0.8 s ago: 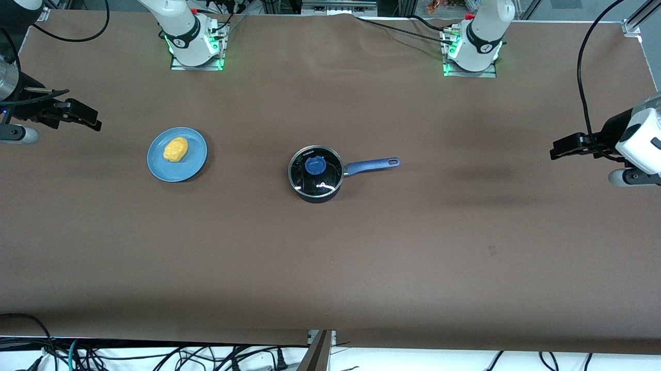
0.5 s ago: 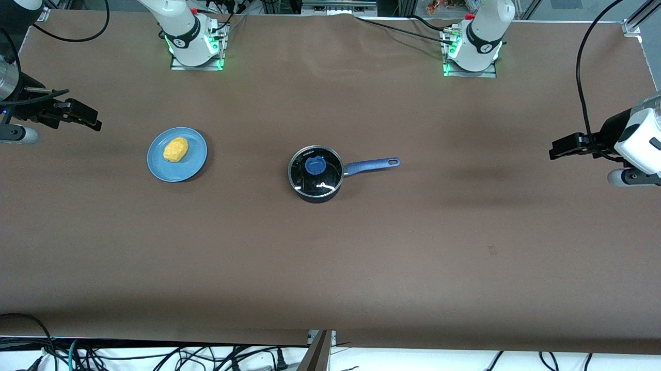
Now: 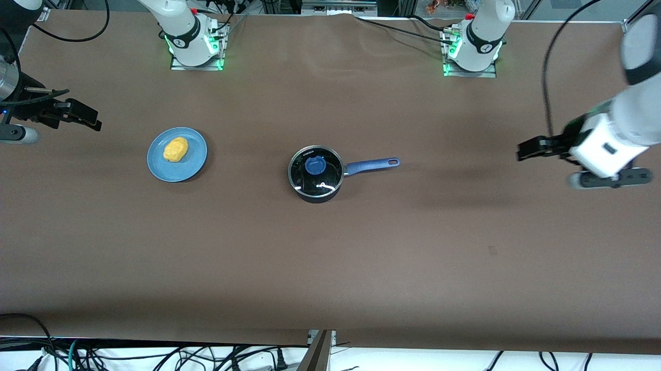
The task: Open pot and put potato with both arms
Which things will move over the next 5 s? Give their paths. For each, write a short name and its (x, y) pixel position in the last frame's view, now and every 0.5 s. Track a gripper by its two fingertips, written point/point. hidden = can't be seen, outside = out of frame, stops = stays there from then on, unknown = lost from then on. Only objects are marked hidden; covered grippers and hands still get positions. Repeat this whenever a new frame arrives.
glass lid with blue knob: (316, 171) (316, 171) (316, 171) (316, 171) (316, 171) (315, 172) (314, 174) (359, 197) (436, 223) (493, 231) (495, 226)
robot's left gripper: (521, 156)/(559, 154) (379, 171)/(414, 164) (316, 173)/(347, 167) (298, 165)/(327, 160) (297, 164)/(325, 160) (300, 166)/(325, 163) (303, 168)/(323, 164) (327, 179)/(349, 176) (440, 217)/(463, 219) (493, 228)/(513, 233) (491, 221)/(512, 225)
robot's right gripper: (60, 125)/(99, 127) (60, 125)/(99, 127) (60, 125)/(99, 127) (61, 125)/(99, 127) (65, 120)/(103, 122) (66, 120)/(103, 122) (64, 122)/(102, 125) (63, 124)/(101, 126) (75, 127)/(111, 129) (99, 125)/(129, 138) (144, 139)/(168, 151)

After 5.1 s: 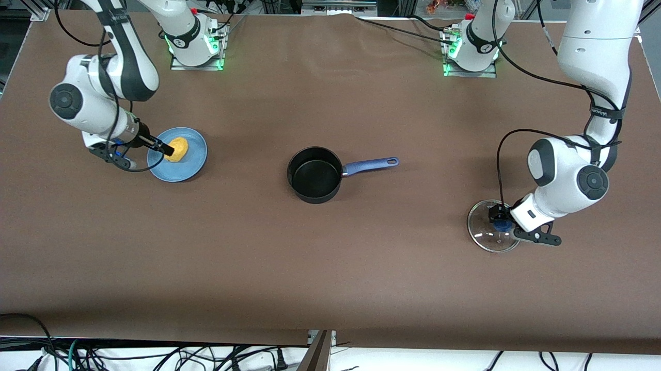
yellow potato: (176, 149) (176, 149) (172, 149) (192, 149) (248, 155) (303, 166) (316, 171) stops
robot's left gripper: (492, 221)/(516, 226) (520, 200)/(553, 205) (554, 162)/(593, 163) stops
robot's right gripper: (147, 141)/(171, 152) (160, 146)/(182, 156) (164, 150)/(179, 157) (157, 147)/(175, 155) (240, 152)/(255, 164) (303, 166)/(316, 178) (307, 169)/(319, 180) (304, 168)/(323, 185) (254, 165)/(281, 181) (152, 156)/(188, 162) (82, 143)/(121, 143)

